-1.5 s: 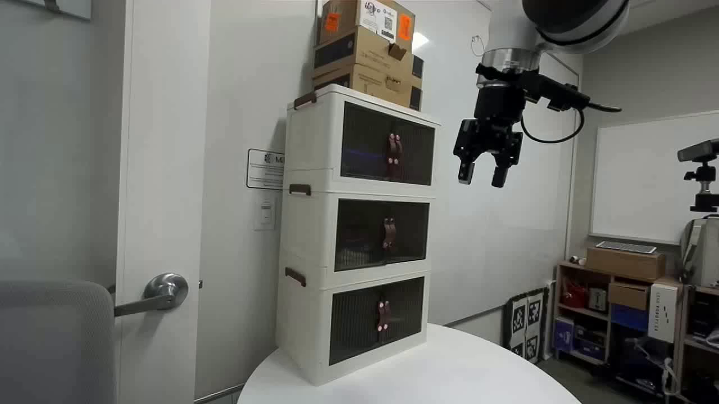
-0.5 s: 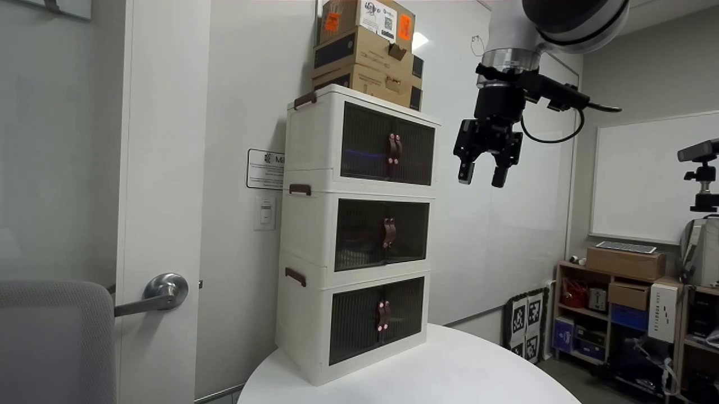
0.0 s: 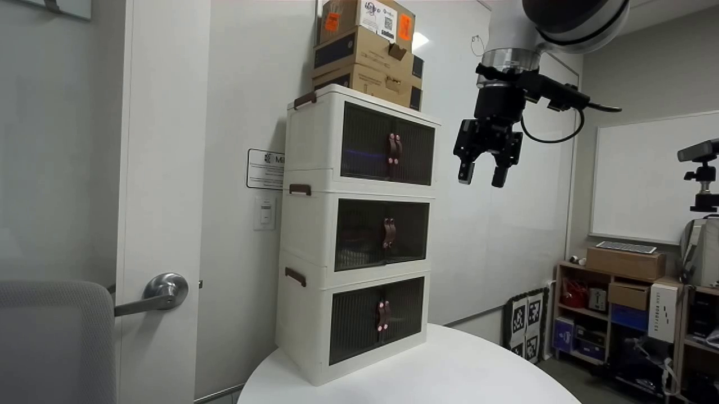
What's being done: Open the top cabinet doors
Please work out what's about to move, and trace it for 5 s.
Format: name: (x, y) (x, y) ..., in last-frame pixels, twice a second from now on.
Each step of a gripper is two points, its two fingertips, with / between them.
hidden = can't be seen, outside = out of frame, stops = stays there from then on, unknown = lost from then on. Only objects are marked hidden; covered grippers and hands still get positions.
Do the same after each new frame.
gripper: (496, 187)/(465, 185) (478, 173)/(450, 173) (440, 149)/(415, 151) (417, 145)/(394, 139) (391, 152)/(371, 145) (386, 149)/(366, 142) (380, 147)/(359, 140) (395, 147)/(373, 142) (406, 142)/(385, 138) (402, 143)/(381, 141) (399, 149)/(378, 147)

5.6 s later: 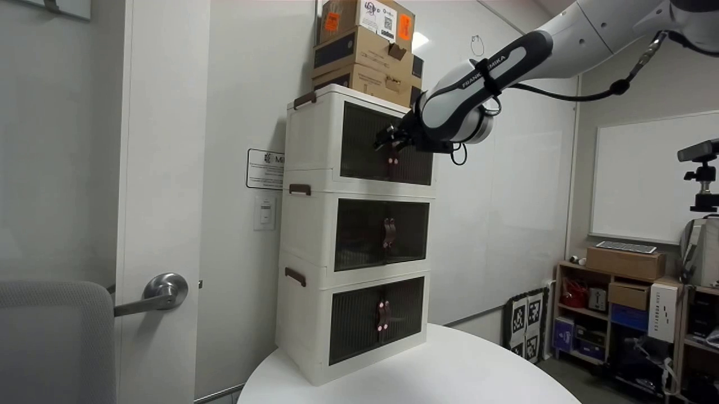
gripper: (395, 150)/(375, 149) (393, 152)/(373, 151) (392, 147)/(371, 148) (390, 146)/(369, 148) (390, 152)/(368, 153) (391, 154)/(375, 154) (389, 153)/(383, 153) (385, 153)/(385, 153) (390, 151)/(389, 151) (392, 147)/(392, 147) (390, 143)/(384, 141)

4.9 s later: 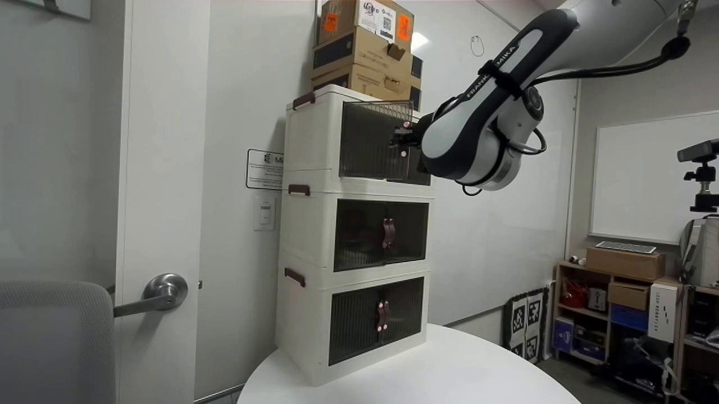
left smoky ribbed cabinet door: (376, 139) (372, 137) (368, 134) stops
gripper: (391, 143)/(389, 143) (382, 139)/(364, 135) (371, 134)/(341, 127) (373, 134)/(340, 127) (378, 139)/(334, 133) (343, 142)/(297, 131) (375, 215)/(345, 206) (421, 302)/(398, 303) (464, 265)/(449, 279) (483, 203)/(463, 213) (465, 138)/(444, 141)

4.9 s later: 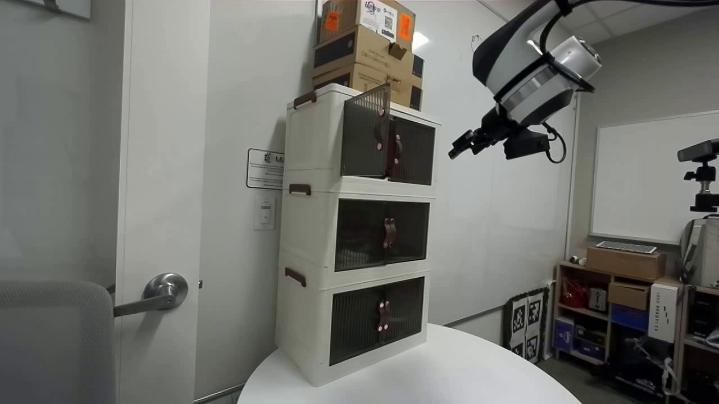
right smoky ribbed cabinet door: (413, 153) (413, 153) (413, 153) (413, 153) (413, 153) (413, 153) (415, 152) (419, 151) (428, 151) (437, 152) (445, 152)
gripper: (472, 154)/(451, 159) (441, 114)/(421, 113) (414, 134)/(395, 133) (402, 142)/(382, 141) (399, 147)/(380, 146) (398, 150)/(386, 150) (398, 150)/(394, 150) (405, 149)/(402, 149) (422, 148)/(420, 148) (450, 149)/(447, 149) (462, 145)/(450, 145)

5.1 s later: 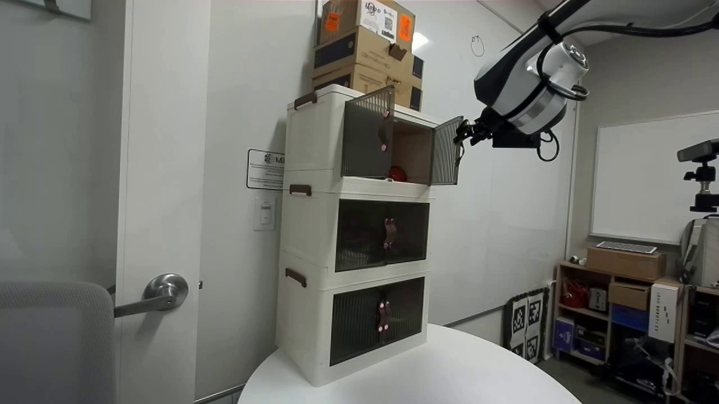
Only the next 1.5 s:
gripper: (470, 142)/(455, 142) (500, 125)/(476, 125) (509, 128)/(485, 126) (506, 154)/(481, 145)

